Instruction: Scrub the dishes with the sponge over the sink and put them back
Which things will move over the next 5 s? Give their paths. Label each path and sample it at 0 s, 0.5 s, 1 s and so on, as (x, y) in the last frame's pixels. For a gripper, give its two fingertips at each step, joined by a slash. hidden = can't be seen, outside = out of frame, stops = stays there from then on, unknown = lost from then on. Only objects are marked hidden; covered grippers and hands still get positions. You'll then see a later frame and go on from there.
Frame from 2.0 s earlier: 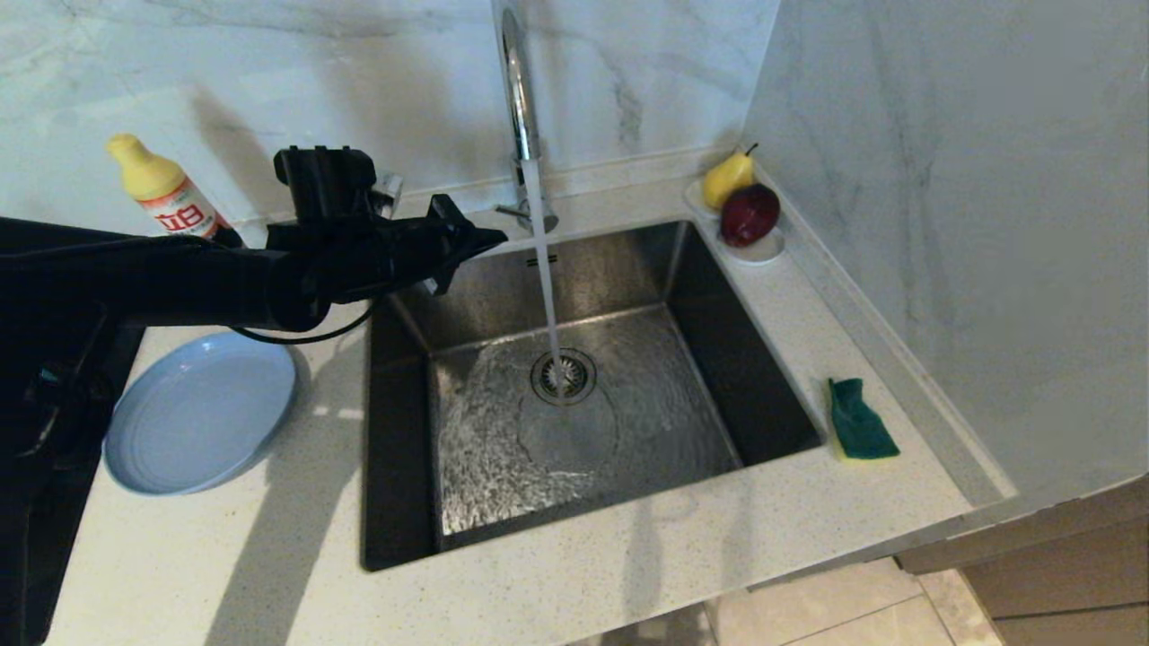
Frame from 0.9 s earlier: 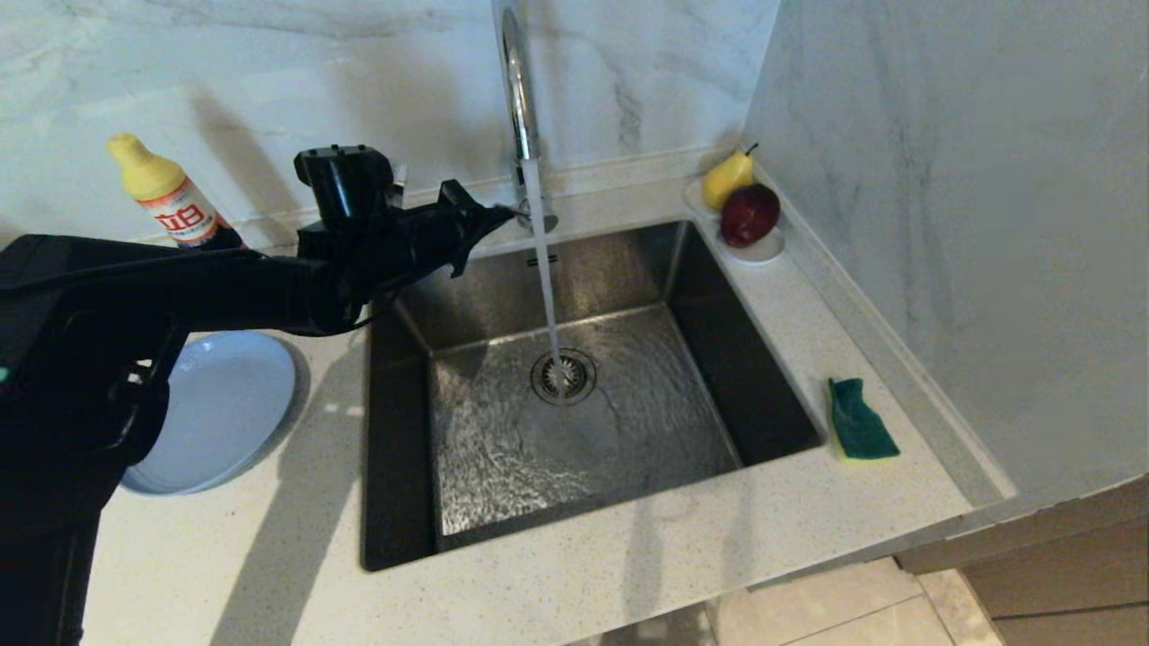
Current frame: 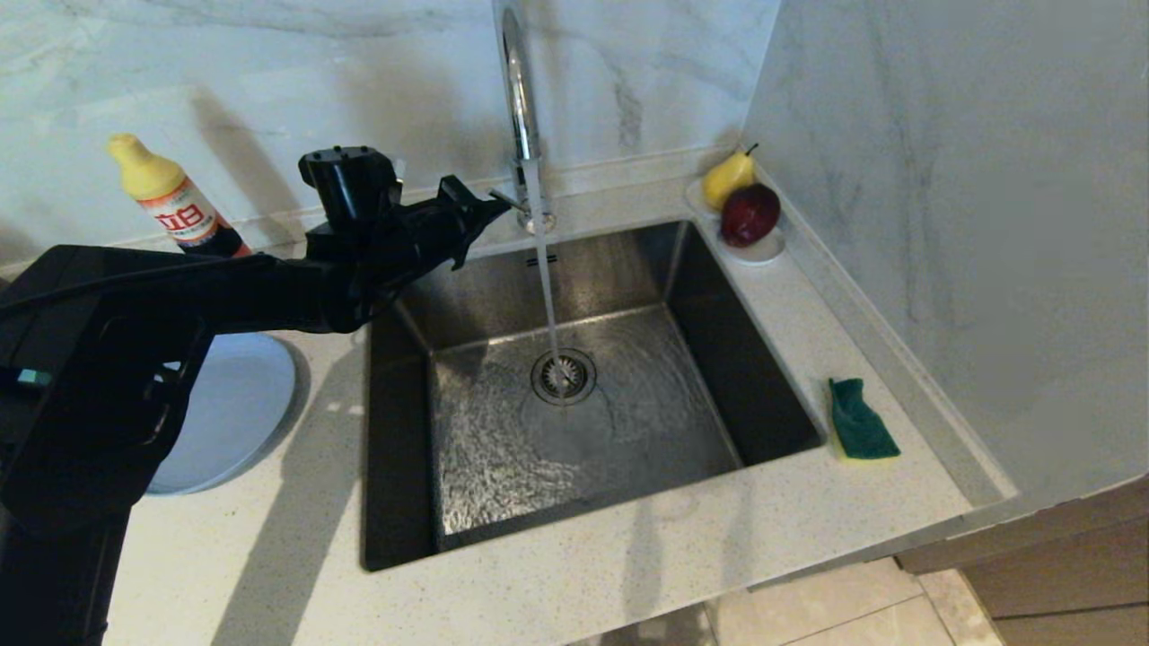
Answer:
robot's left gripper: (501, 205)/(501, 204) (493, 197)/(493, 197) (484, 197)/(484, 196) (464, 204)/(465, 204) (347, 227)/(348, 226) (103, 342)/(105, 342) outside outside outside outside outside

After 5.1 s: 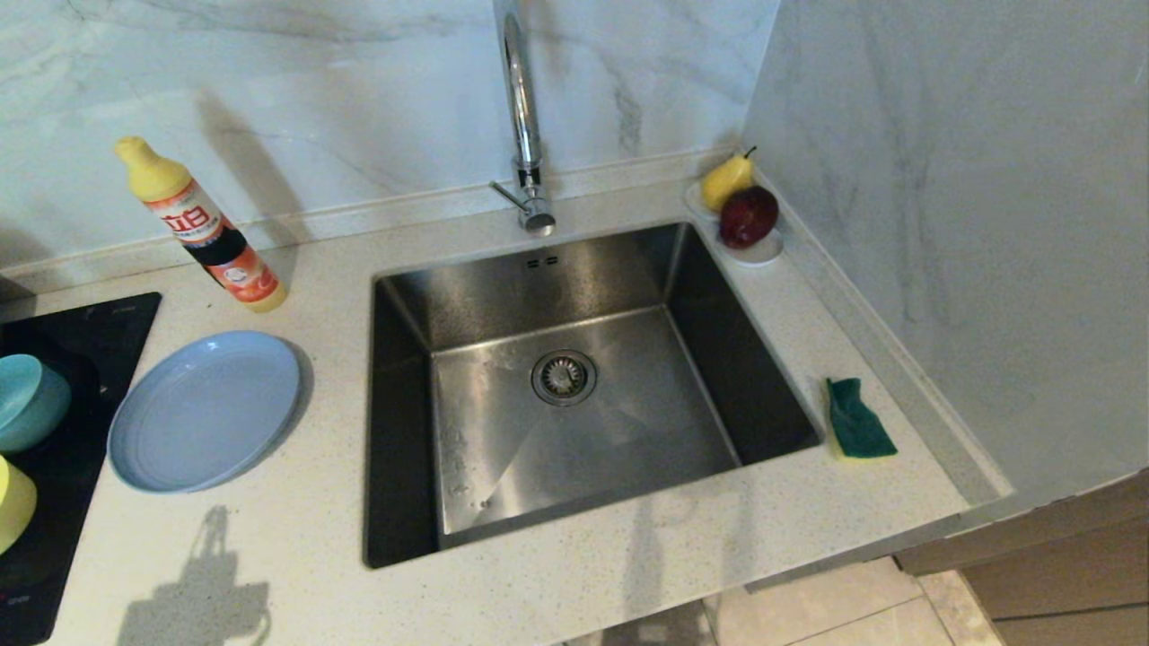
robot's left gripper: outside outside outside outside outside outside/(47, 408) outside/(64, 420) outside/(35, 387) outside/(9, 430) outside/(22, 483) outside/(8, 515)

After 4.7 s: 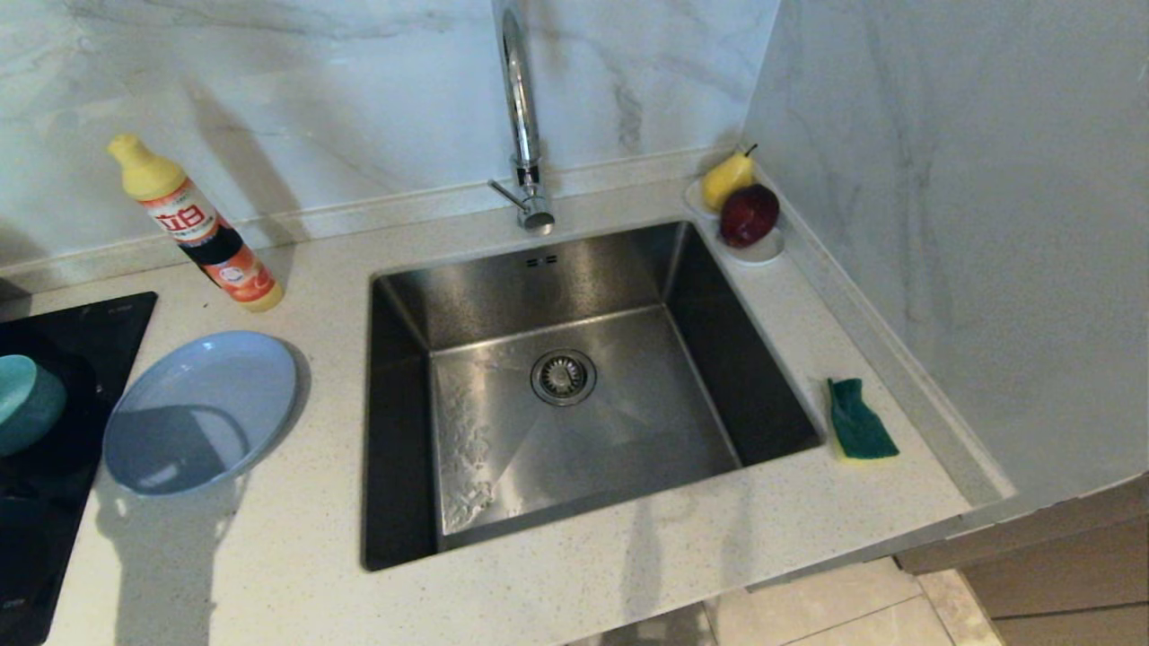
yellow bowl: hidden hidden hidden (0, 384) (40, 383) (130, 389) (182, 395) (199, 399) (209, 402) (216, 396) (223, 392)
robot's left gripper: outside/(23, 495) outside outside outside (77, 333)/(78, 332) (207, 357)/(208, 356) (248, 374)/(249, 374) (261, 377)/(263, 376) (268, 388)/(269, 388) (257, 387)/(295, 379) (213, 337)/(289, 314)

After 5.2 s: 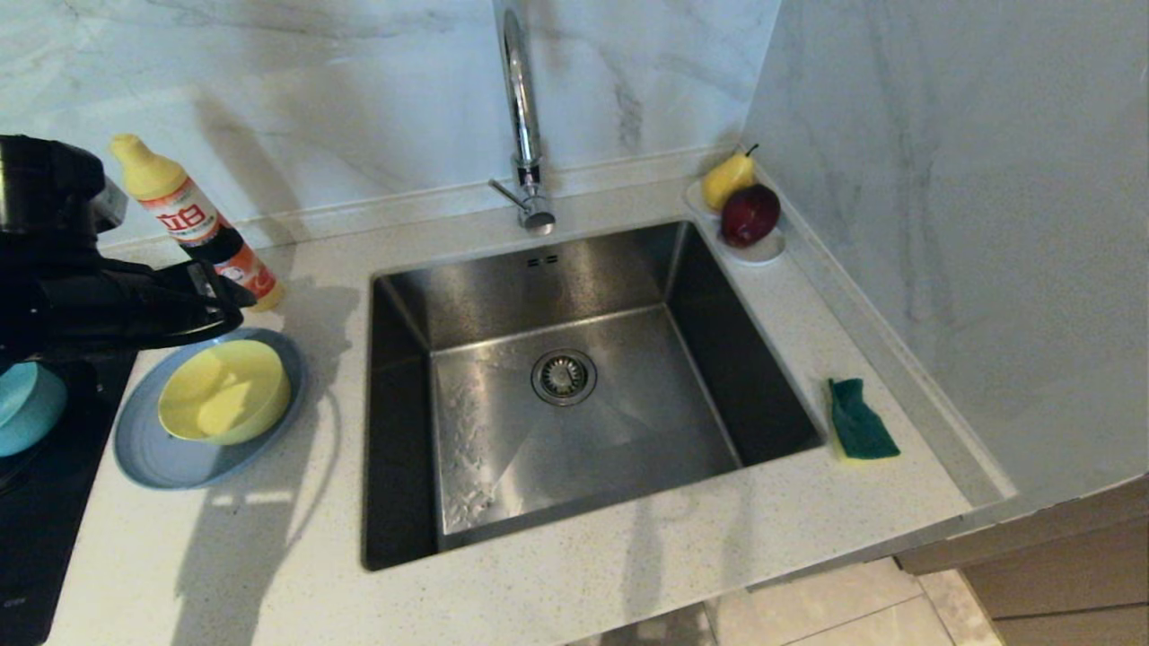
teal bowl: (18, 402) (18, 402) (18, 402) (18, 402) (18, 402) (14, 409) (6, 423) (3, 406) (59, 395) (131, 387) (150, 390)
robot's left gripper: (168, 323)/(245, 298) (63, 316)/(65, 315) outside outside/(30, 352) outside/(59, 368) outside/(67, 379) (20, 396)/(22, 394) (2, 374)/(4, 373) (45, 314)/(46, 313) (181, 339)/(183, 338) (223, 379)/(225, 379)

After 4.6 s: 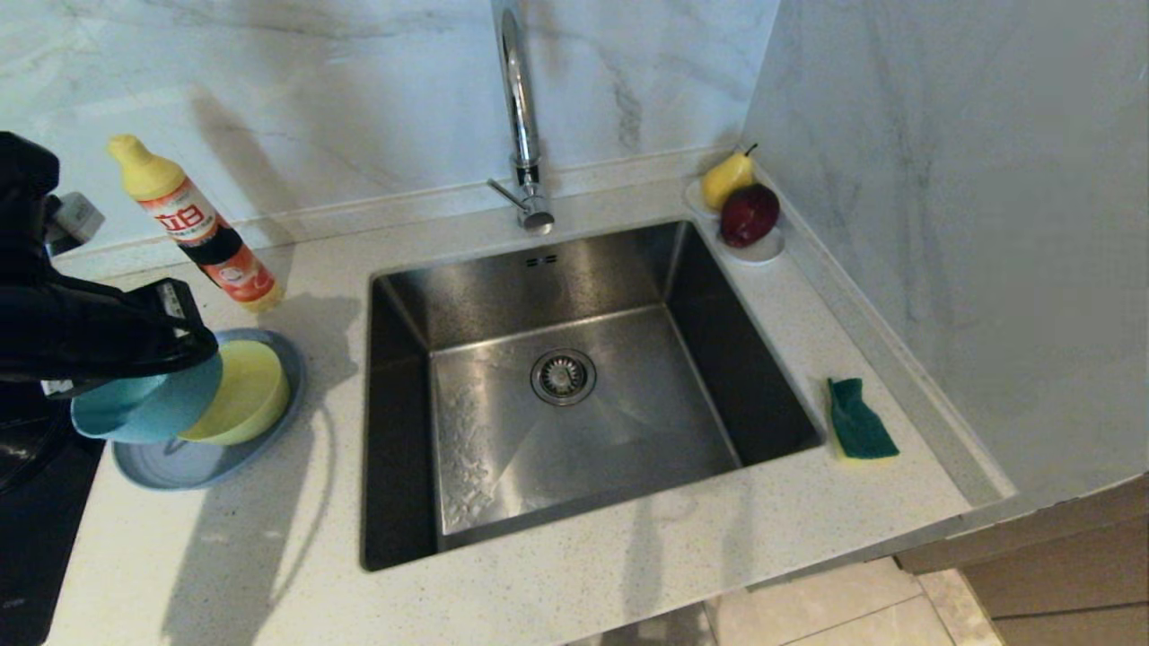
yellow bowl: (224, 391) (219, 395) (215, 400) (210, 407) (208, 413) (208, 413) (205, 415) (201, 419) (197, 421) stops
teal bowl: (145, 386) (151, 391) (157, 396) (147, 396) (133, 384) (143, 381) (158, 406) (163, 409) (165, 409) (153, 399) (158, 407)
robot's left gripper: (196, 347)/(198, 346) (227, 386)/(229, 385) (229, 383)/(230, 383) (192, 360)/(193, 360) (185, 357)/(187, 356) (195, 343)/(196, 343) (212, 380)/(213, 379) (214, 382)/(215, 381) (218, 380)/(219, 380) (213, 380)/(214, 380) (217, 389)/(219, 389)

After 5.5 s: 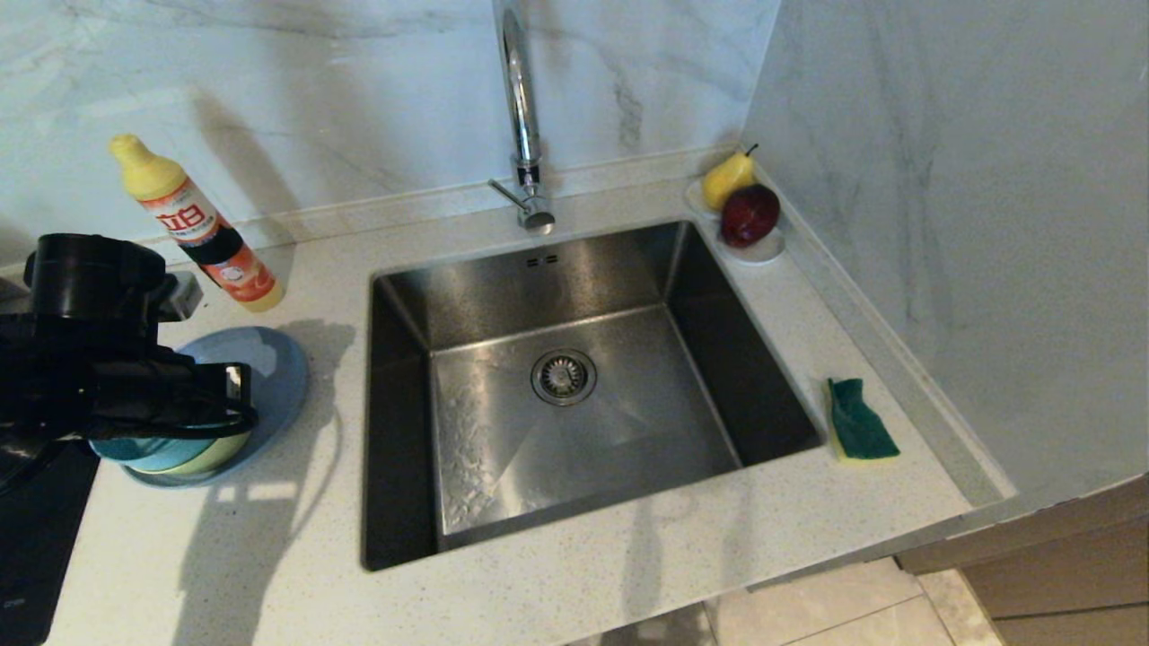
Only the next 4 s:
robot's left gripper: (220, 399)/(225, 398) (184, 388)/(253, 386) (140, 334)/(207, 327) (160, 314)/(161, 313) (59, 408)/(61, 408) (21, 618)/(23, 619) outside outside outside

